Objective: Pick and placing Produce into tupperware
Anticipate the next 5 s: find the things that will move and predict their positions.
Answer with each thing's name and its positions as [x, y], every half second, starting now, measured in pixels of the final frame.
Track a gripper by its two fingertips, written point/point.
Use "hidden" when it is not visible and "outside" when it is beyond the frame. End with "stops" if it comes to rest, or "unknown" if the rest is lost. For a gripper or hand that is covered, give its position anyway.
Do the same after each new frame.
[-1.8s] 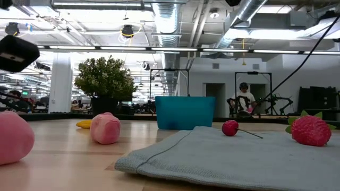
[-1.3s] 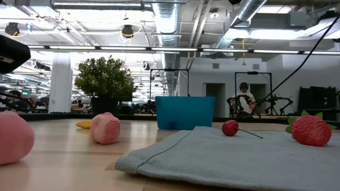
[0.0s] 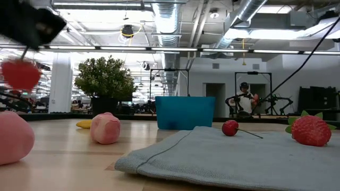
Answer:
red fruit with stem: [21, 74] [41, 51] [61, 27] [70, 20] [71, 18] [68, 13] hidden hidden hidden hidden hidden
robot's left gripper: [36, 48]/[36, 48] outside outside [74, 11]/[74, 11] [74, 10]/[74, 10] outside outside outside outside outside outside
robot's right gripper: outside outside [273, 5]/[271, 16] [272, 11]/[271, 22] [269, 9]/[268, 20] stops

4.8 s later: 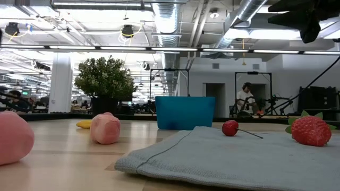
red fruit with stem: hidden hidden hidden [173, 68] [173, 87] [174, 98] hidden hidden hidden hidden hidden
robot's left gripper: outside outside [161, 21]/[161, 21] [184, 58]/[184, 58] [183, 83]/[183, 83] [186, 95]/[186, 95] [190, 94]/[193, 91] [193, 44]/[193, 38] outside outside outside
robot's right gripper: [268, 10]/[268, 21] [268, 10]/[268, 20] [267, 11]/[267, 21] [266, 13]/[266, 23] [266, 13]/[266, 23] [266, 13]/[266, 23] [266, 15]/[266, 25] [263, 19]/[263, 29] [262, 20]/[262, 29] [262, 15]/[262, 25] [259, 5]/[258, 17]

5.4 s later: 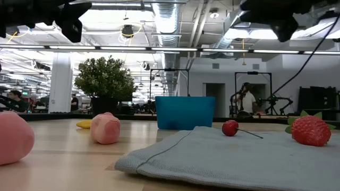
dark red cherry: [231, 128] [231, 128] [231, 128] [231, 128] [231, 128] [231, 128] [230, 127] [224, 121] [213, 86] [210, 14] hidden
grey folded cloth: [244, 158] [244, 158] [244, 158] [244, 158] [244, 158] [244, 158] [246, 157] [249, 157] stops
robot's right gripper: [241, 10]/[240, 21] [246, 54]/[244, 62] [254, 100]/[253, 104] [241, 114]/[241, 118] [250, 120]/[249, 123] [242, 120]/[243, 122] [245, 135]/[246, 137] [246, 137]/[247, 137] [220, 98]/[220, 98] [221, 15]/[221, 16] outside

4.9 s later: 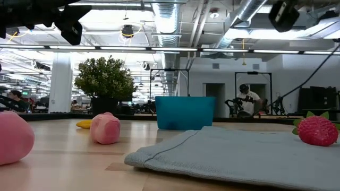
dark red cherry: hidden hidden hidden hidden [251, 16] [235, 25] [218, 12] [203, 29] [191, 67] [181, 89] hidden
robot's left gripper: [91, 6]/outside [91, 7]/outside [93, 9]/[87, 1] [93, 10]/[88, 2] [94, 16]/[90, 8] [94, 17]/[90, 9] [94, 18]/[90, 10] [94, 18]/[90, 10] [94, 19]/[90, 11] [94, 20]/[89, 12] [94, 24]/[89, 16]
robot's right gripper: outside outside outside outside [252, 25]/[252, 25] [238, 40]/[238, 39] [217, 24]/[217, 24] [201, 37]/[201, 37] [193, 72]/[193, 72] [185, 93]/[185, 93] [178, 96]/[180, 97]

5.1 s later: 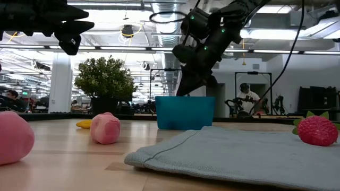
robot's left gripper: [94, 24]/[89, 16] [94, 25]/[89, 17] [94, 19]/[90, 10] [95, 14]/[89, 4] [112, 20]/[107, 12] [161, 36]/[155, 29] [215, 61]/[210, 57] [183, 72]/[177, 68] [101, 108]/[83, 100] [105, 114]/[85, 105] [116, 112]/[95, 102]
robot's right gripper: [178, 94]/[179, 95] [171, 27]/[172, 28] outside outside outside outside outside outside outside outside outside

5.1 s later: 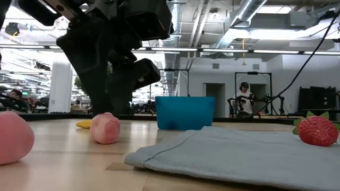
pink peach: [105, 129] [95, 129] [88, 129] [109, 103] [142, 59] hidden hidden hidden hidden hidden [88, 4]
robot's left gripper: [118, 112]/[97, 102] [120, 117]/[97, 108] [97, 138]/[72, 131] [99, 138]/[83, 135] [151, 70]/[141, 61] outside outside outside outside [93, 6]/outside [93, 3]/outside
robot's right gripper: outside outside outside outside outside outside outside outside/[292, 1] [284, 20]/[284, 22] [276, 36]/[277, 38] [276, 40]/[276, 42]

